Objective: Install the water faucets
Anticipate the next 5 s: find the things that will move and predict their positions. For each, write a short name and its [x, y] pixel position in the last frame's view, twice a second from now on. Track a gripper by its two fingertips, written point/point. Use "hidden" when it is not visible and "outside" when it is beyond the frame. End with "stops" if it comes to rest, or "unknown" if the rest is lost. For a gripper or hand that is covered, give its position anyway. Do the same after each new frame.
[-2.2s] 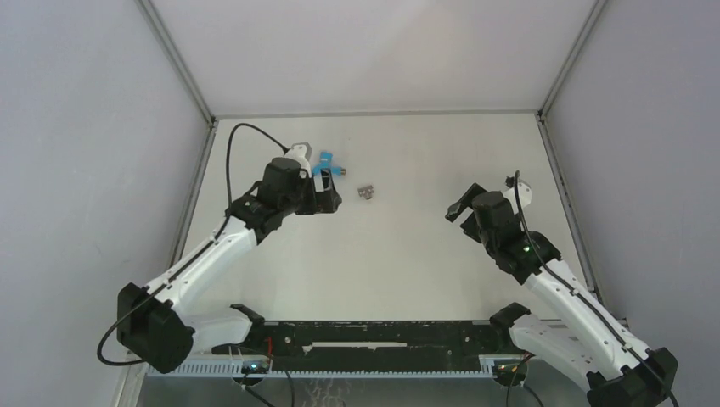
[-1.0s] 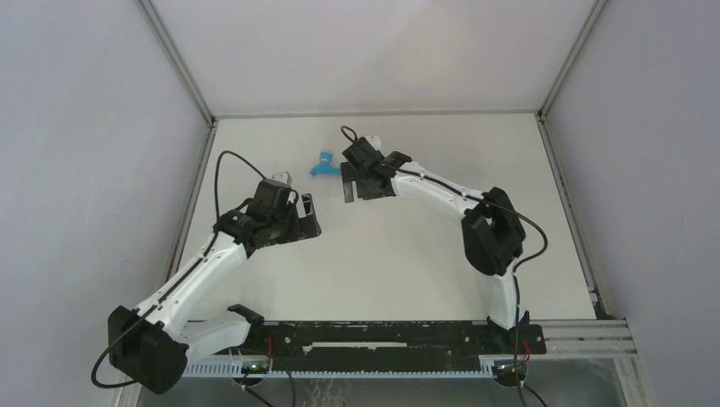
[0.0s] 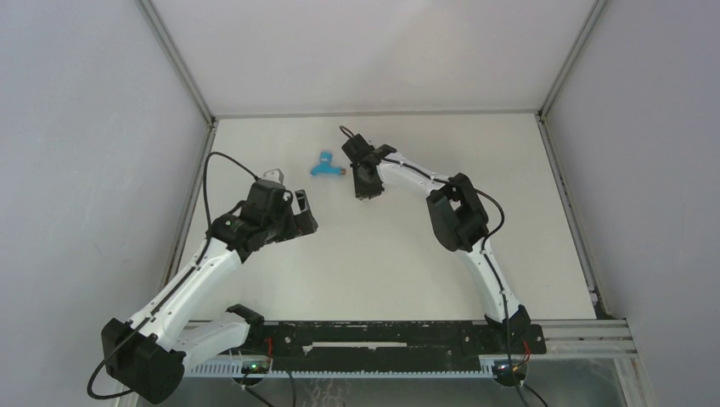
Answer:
metal tee pipe fitting: [366, 192] [367, 191] [376, 214] [373, 250] [363, 255] [360, 254] [353, 247] [336, 235] [331, 234] [330, 239] [328, 244]
robot's left gripper: [284, 232]/[315, 224] [284, 232]/[315, 223] [283, 227]/[313, 218] [329, 234]/[351, 230] [343, 252]/[362, 247] [351, 253]/[362, 250] [353, 246]/[357, 245] [331, 228]/[336, 227] [329, 235]/[335, 234] [323, 237]/[342, 234] [315, 224]/[335, 221]
robot's right gripper: [363, 197]/[371, 196] [368, 192]/[372, 192] [376, 216]/[380, 216] [376, 266]/[379, 265] [361, 261]/[363, 260] [359, 260]/[361, 259] [357, 255]/[372, 252] [410, 228]/[432, 231] [434, 231]/[457, 238] stops

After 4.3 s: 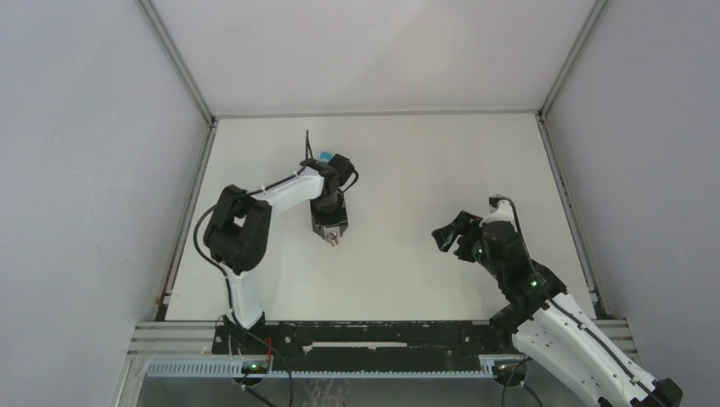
metal tee pipe fitting: [332, 236] [329, 242] [326, 247] [324, 252] [326, 255] [326, 255] hidden [359, 234] [361, 240] [362, 241] hidden
robot's left gripper: [325, 237]/[341, 234] [319, 231]/[339, 228] [308, 243]/[333, 242] [317, 250]/[336, 250] [319, 256]/[339, 256] [322, 256]/[335, 256] [341, 227]/[352, 228] [358, 235]/[365, 242] [359, 242]/[365, 251] [356, 243]/[364, 255] [319, 215]/[343, 229]
robot's right gripper: [435, 232]/[458, 239] [435, 232]/[458, 239] [431, 232]/[454, 239] [433, 232]/[455, 238] [433, 233]/[455, 240] [432, 233]/[454, 240] [410, 227]/[425, 237] [377, 214]/[387, 224] [352, 230]/[363, 238] [354, 242]/[355, 243] [371, 221]/[377, 222]

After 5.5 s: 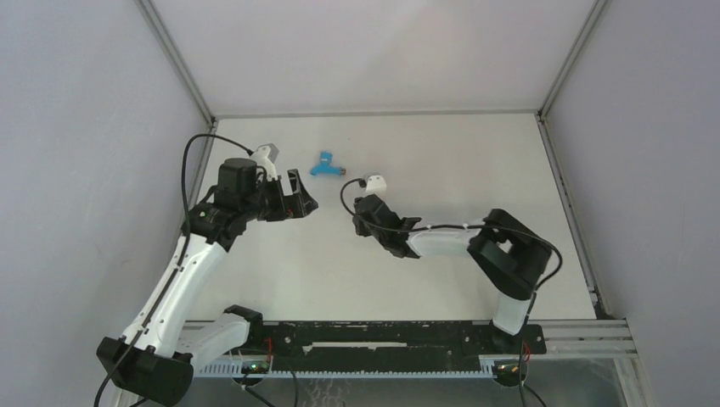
blue plastic faucet: [327, 166] [327, 166] [327, 166] [327, 166] [327, 166] [327, 166] [327, 166] [331, 180] [370, 189] [382, 196] [380, 195]
robot's left gripper: [287, 207]/[316, 203] [288, 209]/[317, 204] [286, 209]/[315, 203] [283, 204]/[313, 196] [304, 169]/[329, 166] [315, 153]/[337, 151] [318, 164]/[330, 163] [325, 177]/[335, 176] [368, 172]/[378, 169] [378, 190]/[387, 187] [377, 189]/[387, 186]
robot's right gripper: [356, 218]/[362, 217] [345, 221]/[351, 220] [341, 218]/[355, 214] [384, 191]/[403, 192] [438, 207]/[457, 211] [447, 214]/[466, 220] [453, 215]/[471, 221] [448, 218]/[465, 223] [427, 209]/[442, 213] [408, 203]/[422, 204] [389, 194]/[405, 197]

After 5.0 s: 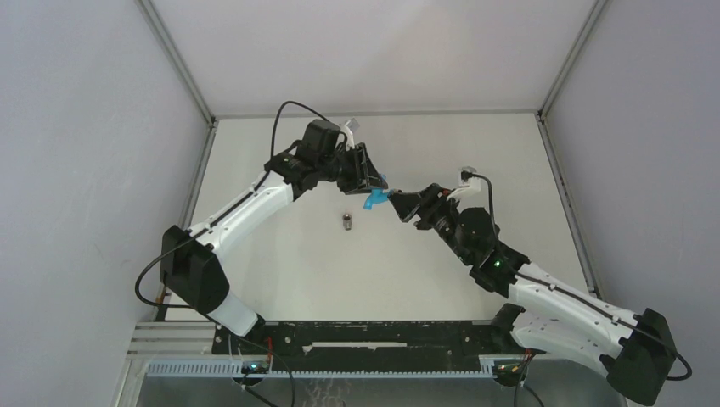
blue plastic faucet: [380, 195] [379, 196] [394, 199] [392, 236] [390, 253] [390, 256] [394, 240] [401, 199] [402, 187] stops
robot's left gripper: [377, 189]/[387, 186] [379, 191]/[388, 188] [362, 188]/[385, 188] [370, 218]/[383, 225] [378, 238]/[386, 247] [381, 250]/[382, 252] [382, 235]/[386, 238] [386, 199]/[390, 199] [388, 192]/[391, 191] stops
robot's right gripper: [390, 195]/[406, 198] [391, 195]/[393, 196] [403, 193]/[406, 193] [404, 232]/[405, 230] [402, 242]/[402, 238] [403, 245]/[403, 241] [401, 224]/[405, 215] [414, 210]/[417, 205] [402, 202]/[404, 198] [404, 191]/[403, 188] [397, 185]/[396, 184]

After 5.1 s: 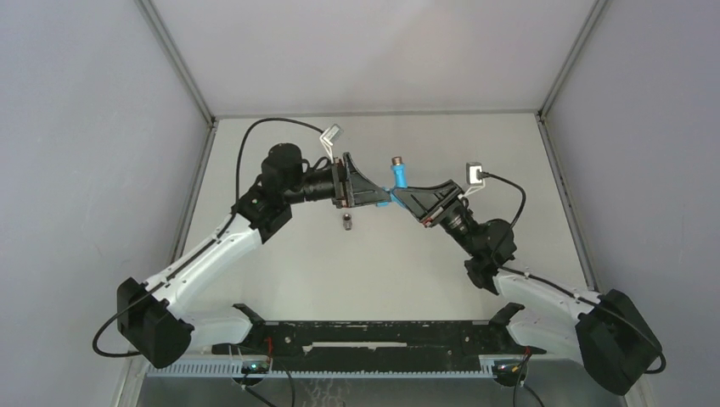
blue plastic faucet: [397, 189] [397, 217] [398, 237] [401, 232] [404, 225] stops
robot's left gripper: [380, 196]/[389, 196] [374, 214]/[385, 222] [388, 227]/[393, 235] [389, 234]/[390, 235] [392, 215]/[393, 217] [393, 214]/[394, 216] [392, 213]/[393, 215] [385, 212]/[387, 216] [386, 214]/[386, 214] stops
robot's right gripper: [396, 187]/[395, 185] [398, 223]/[400, 219] [397, 243]/[398, 239] [399, 243]/[400, 239] [414, 225]/[416, 212] [399, 219]/[398, 211] [394, 216]/[393, 212] [395, 219]/[394, 215] [395, 220]/[394, 216] [391, 216]/[389, 211] [395, 217]/[393, 210]

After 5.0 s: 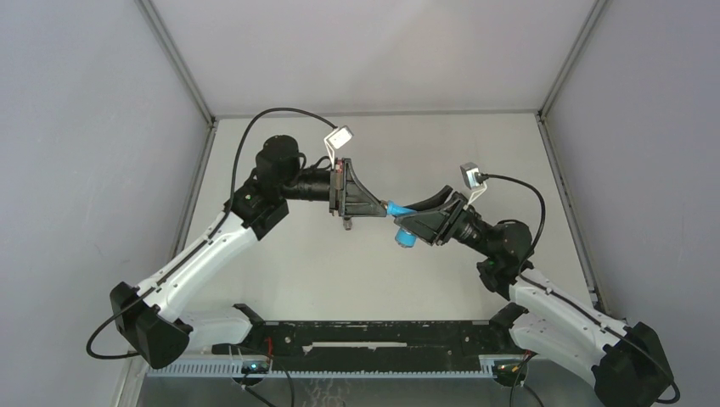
metal tee pipe fitting: [348, 221] [348, 221] [348, 221] [348, 221] [348, 221] [348, 221] hidden [348, 221] [348, 221] [357, 202] [363, 215]
blue plastic faucet: [405, 220] [405, 220] [405, 220] [405, 220] [417, 217] [443, 229] [445, 231] [443, 232] [440, 232] [434, 234] [427, 240]
robot's left gripper: [386, 211]/[386, 211] [386, 211]/[386, 211] [386, 211]/[386, 211] [385, 212]/[385, 212] [371, 207]/[380, 214] [332, 206]/[358, 203] [329, 231]/[353, 228] [341, 224]/[355, 223] [345, 226]/[351, 225] [355, 190]/[362, 190] [366, 225]/[369, 221]
robot's right gripper: [395, 217]/[393, 210] [393, 215]/[392, 210] [394, 213]/[392, 207] [391, 212]/[389, 208] [403, 207]/[404, 204] [434, 216]/[439, 217] [435, 219]/[440, 220] [433, 220]/[438, 221] [430, 219]/[435, 220] [424, 225]/[430, 220] [408, 240]/[412, 230]

